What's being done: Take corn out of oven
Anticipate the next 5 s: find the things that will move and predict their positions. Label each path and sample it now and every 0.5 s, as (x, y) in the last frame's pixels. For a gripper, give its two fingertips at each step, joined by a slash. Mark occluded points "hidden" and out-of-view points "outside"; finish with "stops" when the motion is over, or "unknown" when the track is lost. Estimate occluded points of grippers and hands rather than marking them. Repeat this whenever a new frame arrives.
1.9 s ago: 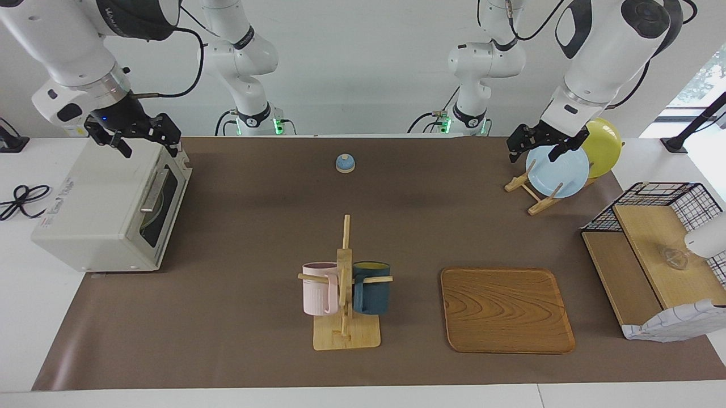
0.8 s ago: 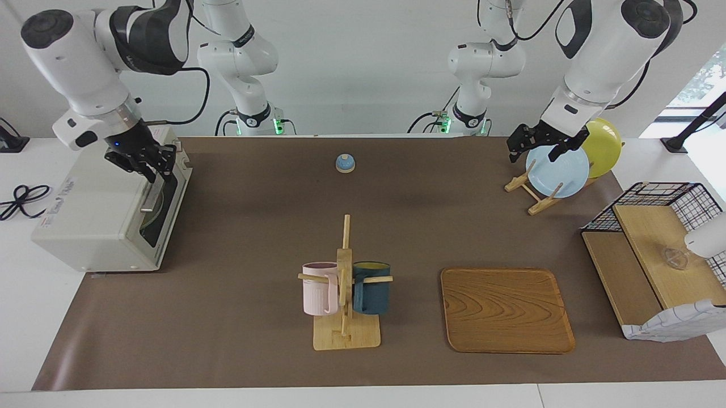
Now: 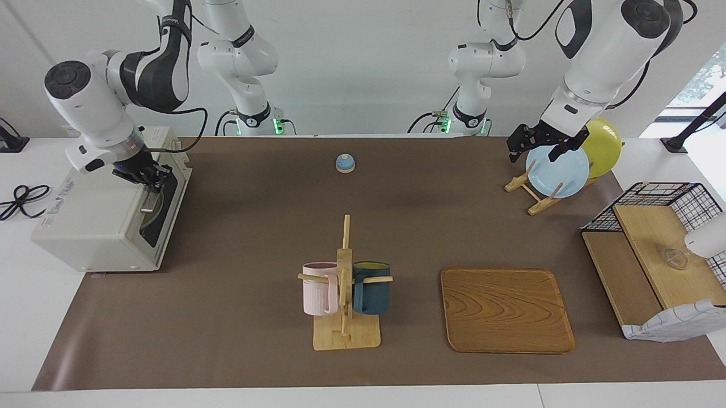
toaster oven door: (162, 205) (170, 206) (186, 215) (196, 221) stops
pale green plate: hidden (140, 211) (148, 211) (155, 211) (158, 211) (160, 211) (160, 211) (160, 211) (160, 211) (160, 213) (207, 214)
yellow corn cob: hidden (141, 205) (154, 204) (163, 203) (167, 204) (168, 204) (168, 204) (168, 204) (167, 205) (168, 206) (203, 209)
robot's right gripper: (156, 190)/(156, 190) (180, 196)/(180, 196) (218, 219)/(218, 219) (228, 229)/(228, 229) (240, 232)/(240, 232) (201, 213)/(211, 214) (186, 214)/(195, 215) (187, 211)/(197, 212) (189, 210)/(193, 210) (191, 211)/(192, 211) (235, 205)/(236, 205)

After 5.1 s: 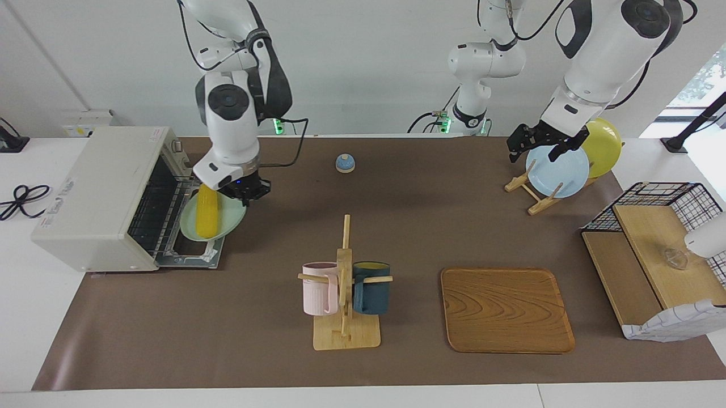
toaster oven door: (198, 223) (198, 223) (198, 223) (198, 223) (198, 223) (198, 223) (198, 223) (196, 220) (175, 206) (163, 205) (162, 205)
pale green plate: (212, 214) (304, 209) (344, 219) stops
yellow corn cob: (208, 210) (291, 206) (334, 215) (356, 219) (341, 220) (351, 220) (351, 220) (353, 219) stops
robot's left gripper: (516, 158)/(553, 157) (516, 158)/(553, 157) (516, 158)/(553, 157) (516, 158)/(553, 157) (512, 159)/(548, 157) (458, 160)/(493, 160) (394, 175)/(427, 176) (360, 188)/(391, 188) (342, 208)/(371, 207) (339, 219)/(368, 216) (339, 221)/(368, 219)
robot's right gripper: (245, 204)/(246, 204) (337, 204)/(338, 204) (373, 217)/(374, 217) (346, 214)/(365, 217) (266, 225)/(266, 225) (239, 227)/(240, 227) (230, 228)/(230, 228) (227, 222)/(227, 222) (191, 198)/(191, 198) (158, 190)/(158, 190) (157, 181)/(157, 181)

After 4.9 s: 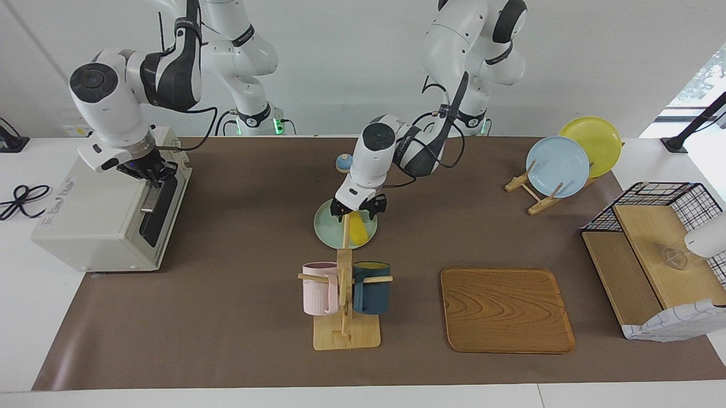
yellow corn cob: (356, 219) (359, 219) (390, 228) (420, 237) (468, 262) (494, 289) (501, 303) (502, 311) stops
robot's left gripper: (339, 221)/(368, 218) (342, 223)/(362, 221) (346, 223)/(362, 221) (409, 240)/(426, 238) (466, 264)/(484, 262) (489, 295)/(507, 293) (499, 310)/(517, 309) (497, 314)/(515, 313) (494, 306)/(528, 305) (515, 261)/(550, 259) (524, 193)/(559, 190)
robot's right gripper: (157, 184)/(157, 184) (171, 168)/(171, 168) (186, 165)/(186, 165) (174, 163)/(198, 163) (163, 160)/(203, 161) (162, 158)/(201, 159) (159, 157)/(199, 158) (156, 156)/(196, 157) stops

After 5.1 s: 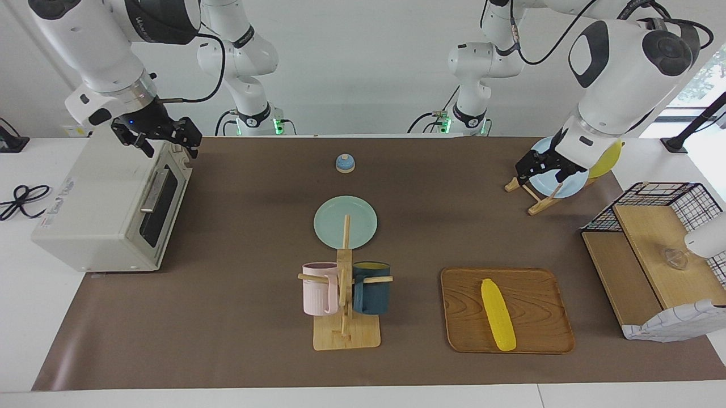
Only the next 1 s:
robot's left gripper: (524, 181)/(560, 178) (518, 152)/(553, 149) (515, 147)/(551, 144)

